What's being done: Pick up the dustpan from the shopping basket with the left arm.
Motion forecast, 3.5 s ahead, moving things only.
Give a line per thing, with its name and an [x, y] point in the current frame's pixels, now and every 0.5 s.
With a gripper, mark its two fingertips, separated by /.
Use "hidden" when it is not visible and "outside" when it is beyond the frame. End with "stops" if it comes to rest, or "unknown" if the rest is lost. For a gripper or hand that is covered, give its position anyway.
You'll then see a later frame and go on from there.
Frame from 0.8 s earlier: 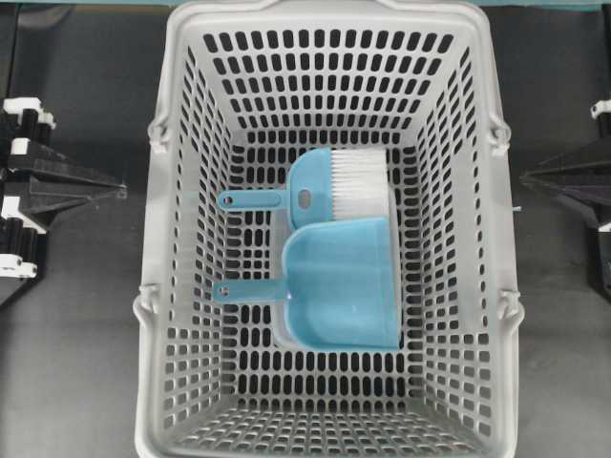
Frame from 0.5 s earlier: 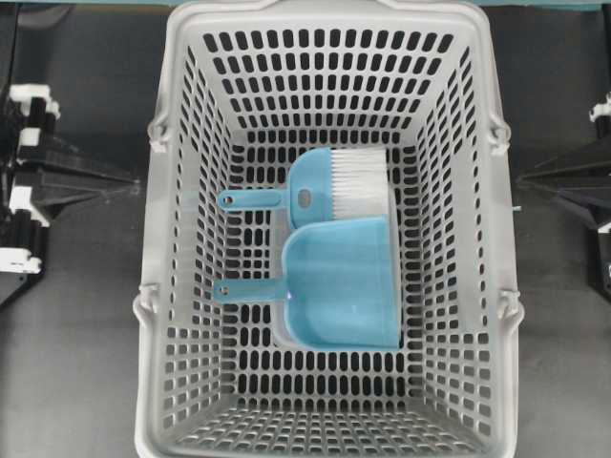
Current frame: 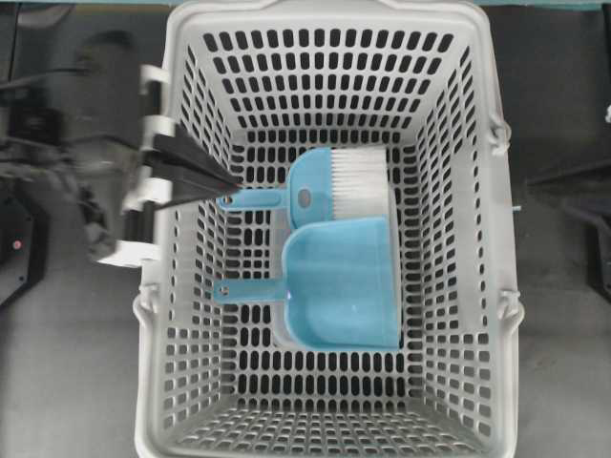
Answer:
blue dustpan: [329, 284] [329, 284] [329, 284] [329, 284] [328, 285] [337, 269] [352, 227] [355, 202]
robot's left gripper: [246, 187]/[245, 195] [278, 187]/[277, 223] [279, 223]/[272, 295] [274, 246]/[270, 313] [265, 260]/[262, 304] [267, 265]/[266, 290] [291, 210]/[291, 239] [292, 204]/[292, 234]
robot's right gripper: [545, 201]/[543, 172] [556, 228]/[549, 142] [577, 225]/[568, 136] [573, 229]/[564, 142] [569, 232]/[561, 146] [565, 234]/[557, 152] [580, 230]/[569, 147] [584, 230]/[573, 146]

